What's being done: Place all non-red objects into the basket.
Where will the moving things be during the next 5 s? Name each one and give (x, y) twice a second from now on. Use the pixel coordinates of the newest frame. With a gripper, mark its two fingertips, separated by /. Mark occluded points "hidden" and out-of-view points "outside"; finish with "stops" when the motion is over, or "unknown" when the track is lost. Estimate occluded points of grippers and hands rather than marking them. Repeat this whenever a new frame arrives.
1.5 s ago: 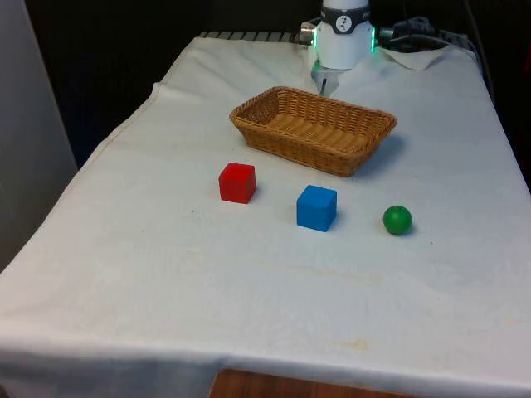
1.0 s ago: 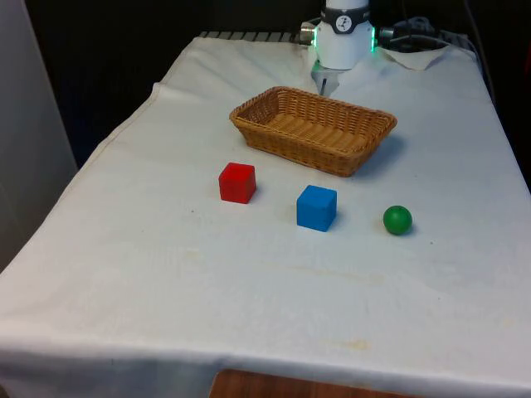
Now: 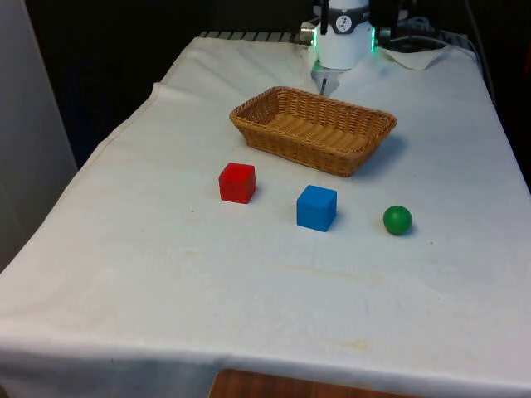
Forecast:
black robot gripper: (324, 34)/(393, 37) (318, 63)/(386, 66) (312, 93)/(378, 94) (306, 122)/(370, 122) (304, 147)/(367, 149) (302, 172)/(363, 175) (289, 186)/(348, 191) (282, 195)/(340, 200) (284, 203)/(343, 209) (287, 211)/(341, 217) (290, 211)/(335, 215)

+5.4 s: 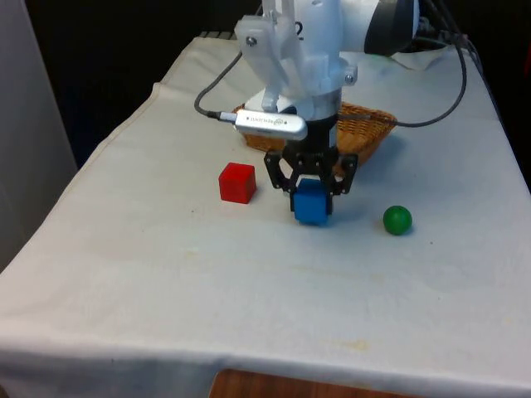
blue cube: (311, 201) (312, 177) (312, 152) (312, 132) (310, 112) (305, 91) (302, 78) (302, 66) (300, 63) (297, 67) (294, 89)
black robot gripper: (293, 211)/(329, 214) (293, 187)/(331, 189) (293, 163)/(332, 164) (293, 142)/(332, 143) (291, 124)/(329, 124) (287, 102)/(325, 102) (285, 88)/(321, 87) (285, 76)/(320, 74) (284, 73)/(317, 71) (282, 77)/(314, 75) (279, 98)/(309, 97)

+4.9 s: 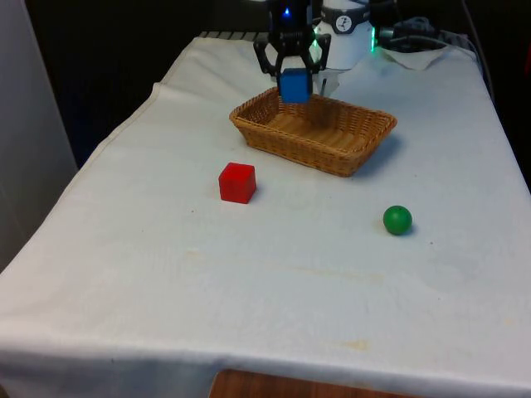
blue cube: (295, 85) (290, 104) (288, 118) stops
black robot gripper: (280, 95)/(310, 94) (276, 111)/(306, 111) (271, 121)/(305, 122) (266, 119)/(310, 121) (265, 109)/(314, 109) (270, 85)/(320, 84) (282, 72)/(336, 69) (294, 70)/(350, 66) (311, 62)/(370, 58) (333, 61)/(392, 55) (346, 79)/(407, 72)

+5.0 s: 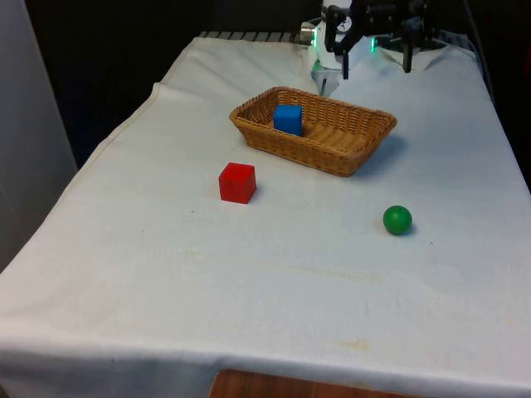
green ball: (397, 220) (397, 220) (397, 220) (397, 220) (397, 220) (397, 220) (395, 220) (393, 220) (391, 221) (392, 198) (393, 176)
black robot gripper: (346, 79)/(407, 72) (359, 102)/(422, 95) (373, 128)/(438, 120) (375, 153)/(439, 145) (373, 191)/(436, 184) (364, 212)/(426, 206) (368, 219)/(420, 214) (371, 226)/(413, 221) (375, 233)/(407, 229) (376, 211)/(409, 207) (376, 189)/(411, 185)

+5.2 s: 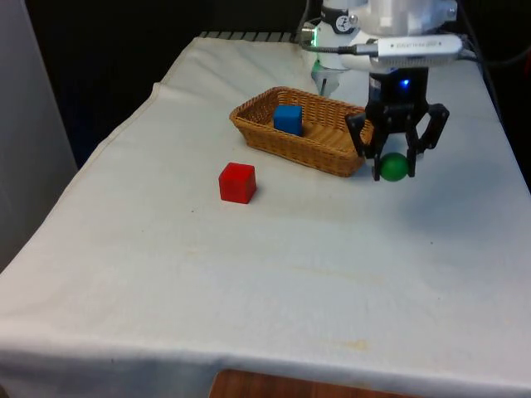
green ball: (393, 167) (387, 136) (372, 122) (358, 111) (357, 96) (355, 90) (350, 90) (347, 104) (344, 118) (342, 130) (346, 135)
black robot gripper: (377, 180)/(412, 177) (370, 150)/(405, 145) (356, 136)/(389, 130) (344, 126)/(376, 119) (343, 110)/(374, 103) (341, 104)/(371, 97) (337, 104)/(365, 97) (334, 116)/(360, 112) (331, 129)/(358, 125) (329, 140)/(355, 136) (319, 137)/(365, 129)

